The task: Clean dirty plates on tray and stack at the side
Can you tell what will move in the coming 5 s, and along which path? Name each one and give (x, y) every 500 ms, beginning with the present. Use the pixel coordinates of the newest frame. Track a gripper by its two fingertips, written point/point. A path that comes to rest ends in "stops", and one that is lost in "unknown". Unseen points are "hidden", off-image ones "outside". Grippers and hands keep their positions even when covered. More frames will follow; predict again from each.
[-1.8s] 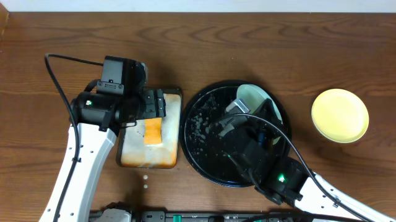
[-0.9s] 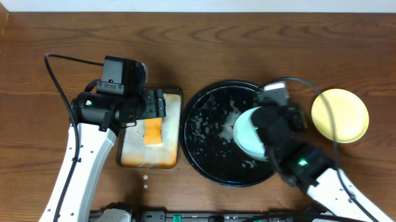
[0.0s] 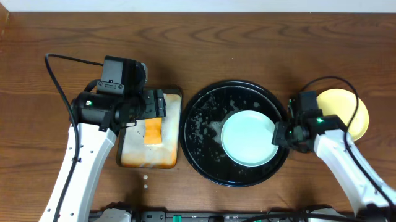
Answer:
pale green plate: (249, 138) (251, 131) (253, 124) (254, 119) (255, 117) (257, 114) stops
robot's right gripper: (274, 139)/(290, 143) (274, 141)/(282, 143) (275, 138)/(275, 138) (286, 108)/(286, 108) (275, 97)/(275, 97) (269, 100)/(269, 100) stops

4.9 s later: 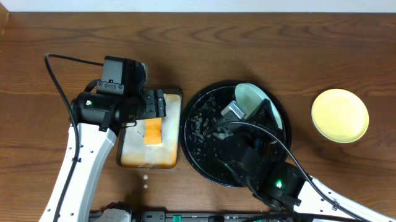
pale green plate: (259, 113) (259, 113) (258, 112) (255, 107) (292, 102) (342, 109) (372, 146) (382, 160) (382, 166) (382, 166) (386, 166)
robot's right gripper: (266, 101)/(266, 101) (266, 101)/(266, 101) (266, 101)/(266, 101) (267, 98)/(267, 98) (309, 85)/(309, 85) (376, 97)/(376, 97) (368, 116)/(368, 116) (362, 122)/(366, 124) (388, 145)/(394, 157) (392, 134)/outside (385, 139)/(390, 146)

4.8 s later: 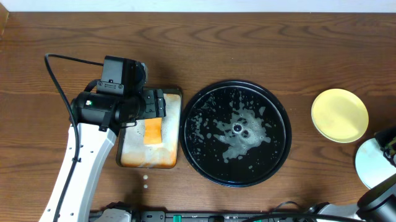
pale green plate: (382, 166) (391, 167) (395, 167) (395, 165) (395, 165) (395, 164) (386, 145) (368, 127) (350, 119) (340, 115) (340, 114)
robot's right gripper: (386, 135)/(392, 145) (392, 147)/(393, 148) (393, 139)/(393, 139) (385, 130)/(392, 139) (383, 153)/(389, 161) (386, 160)/(386, 160) (375, 115)/(375, 115) (337, 89)/(337, 89) (322, 91)/(333, 97) (302, 85)/(309, 87) (248, 107)/(277, 92)

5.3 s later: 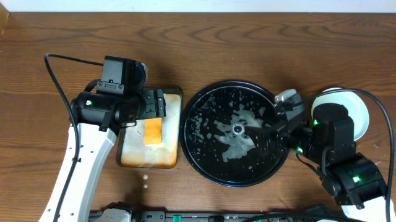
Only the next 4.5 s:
robot's left gripper: (142, 104)/(166, 101) (142, 104)/(166, 101) (142, 104)/(166, 101) (142, 104)/(166, 101) (142, 104)/(166, 101) (140, 103)/(165, 101) (106, 105)/(134, 102) (99, 131)/(125, 127) (107, 133)/(131, 127) (108, 133)/(132, 127)
robot's right gripper: (246, 128)/(273, 112) (280, 126)/(316, 113) (299, 135)/(337, 133) (291, 127)/(327, 124) stops

